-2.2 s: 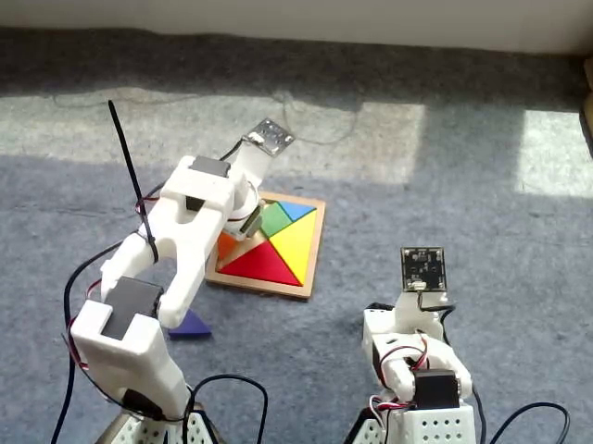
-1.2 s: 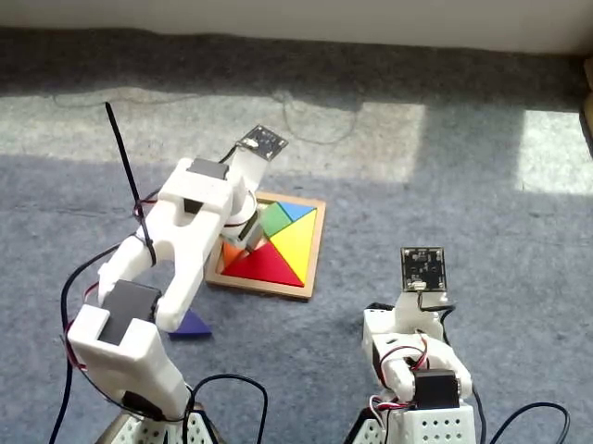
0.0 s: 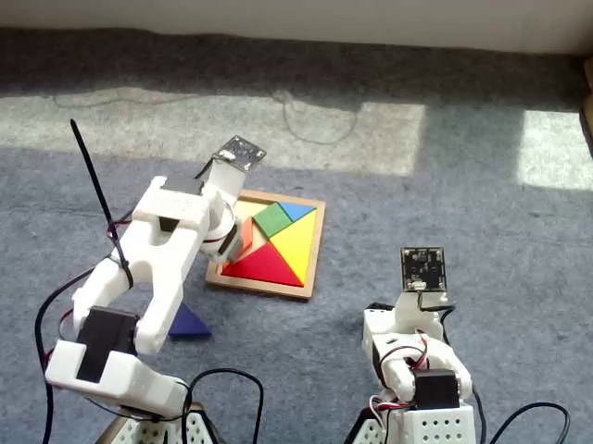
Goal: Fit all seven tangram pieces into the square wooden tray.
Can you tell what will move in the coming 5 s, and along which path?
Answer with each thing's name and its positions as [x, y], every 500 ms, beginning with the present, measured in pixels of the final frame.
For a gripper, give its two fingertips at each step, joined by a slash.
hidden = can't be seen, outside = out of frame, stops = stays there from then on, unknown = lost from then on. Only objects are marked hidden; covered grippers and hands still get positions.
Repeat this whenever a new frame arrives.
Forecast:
small brown triangle piece: hidden [207, 192] [207, 192] [206, 193] [206, 194] [207, 197] [211, 200] [244, 220] [255, 239] stops
left gripper: [232, 263]/[216, 249] [219, 233]/[195, 224] [213, 200]/[189, 193] [213, 197]/[192, 185] [216, 203]/[197, 189] [213, 204]/[200, 193] [217, 209]/[205, 197] [251, 228]/[238, 216] [260, 249]/[247, 232] [250, 247]/[237, 229] [233, 243]/[222, 225]

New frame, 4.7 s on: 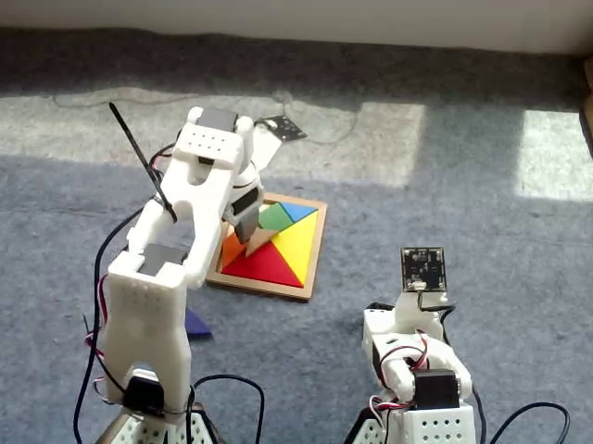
small brown triangle piece: [258, 239] [258, 239] [258, 239] [258, 239] [258, 239] [259, 239] [259, 239] [259, 240] [263, 245] [263, 246] [269, 255]
left gripper: [243, 243]/[230, 227] [226, 242]/[217, 225] [226, 245]/[218, 227] [231, 213]/[224, 202] [239, 205]/[231, 197] [242, 216]/[234, 209] [247, 222]/[240, 216] [253, 229]/[246, 224] [257, 239]/[250, 233] [258, 241]/[252, 236] [255, 238]/[247, 232]

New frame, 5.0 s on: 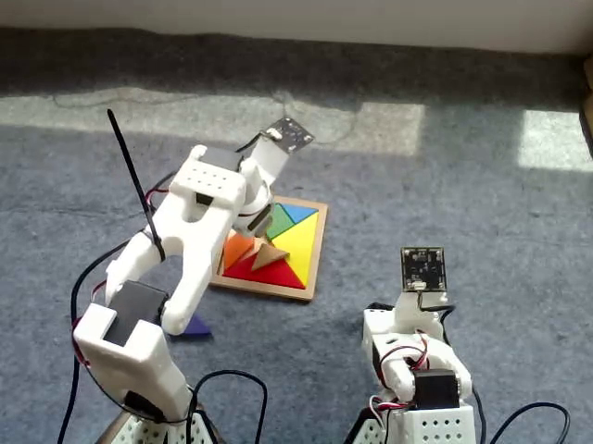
left gripper: [255, 238]/[247, 232] [255, 244]/[248, 238] [256, 250]/[248, 245] [254, 253]/[246, 247] [245, 257]/[236, 253] [276, 264]/[266, 259] [248, 258]/[239, 254] [244, 258]/[226, 249] [254, 268]/[230, 256] [258, 274]/[233, 262] [255, 260]/[231, 249]

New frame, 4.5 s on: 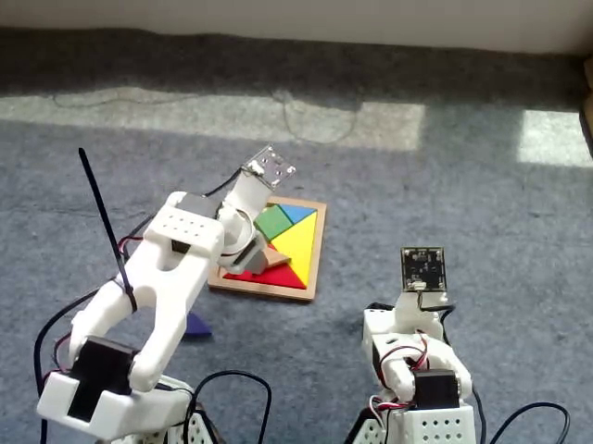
small brown triangle piece: [270, 258] [271, 248] [272, 241] [272, 241] [269, 241] [262, 240] [257, 239] stops
left gripper: [258, 274]/[233, 262] [255, 260]/[231, 249] [254, 244]/[231, 235] [270, 239]/[246, 231] [289, 250]/[265, 240] [278, 247]/[255, 240] [270, 246]/[247, 239] [265, 246]/[243, 239] [261, 247]/[238, 239] [253, 253]/[231, 243] [243, 259]/[223, 248]

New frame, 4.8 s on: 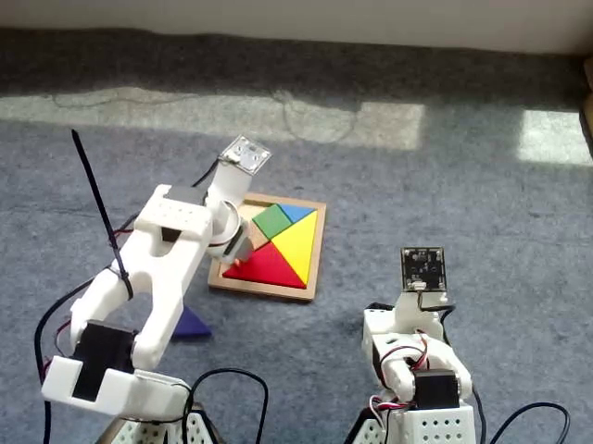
orange parallelogram piece: [236, 242] [240, 231] [244, 220] [247, 209] [245, 213] [242, 217] [242, 218] [238, 218] stops
left gripper: [246, 261]/[224, 250] [238, 255]/[221, 246] [231, 249]/[218, 243] [223, 243]/[215, 240] [244, 233]/[231, 228] [265, 223]/[247, 216] [262, 219]/[250, 215] [255, 213]/[245, 210] [246, 212]/[237, 209] [237, 212]/[228, 210] [228, 213]/[219, 210]

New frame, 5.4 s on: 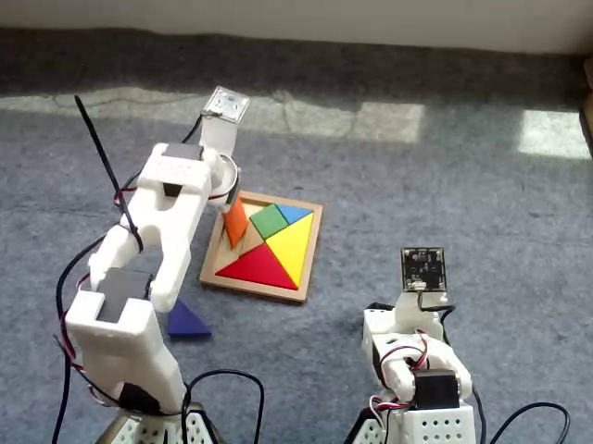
orange parallelogram piece: [235, 222] [233, 232] [230, 247] stops
left gripper: [227, 213]/[220, 210] [241, 220]/[233, 216] [238, 236]/[230, 232] [233, 246]/[223, 241] [216, 277]/[196, 274] [197, 313]/[164, 312] [195, 315]/[160, 327] [199, 307]/[160, 327] [210, 303]/[159, 329] [212, 312]/[163, 338] [212, 311]/[168, 337]

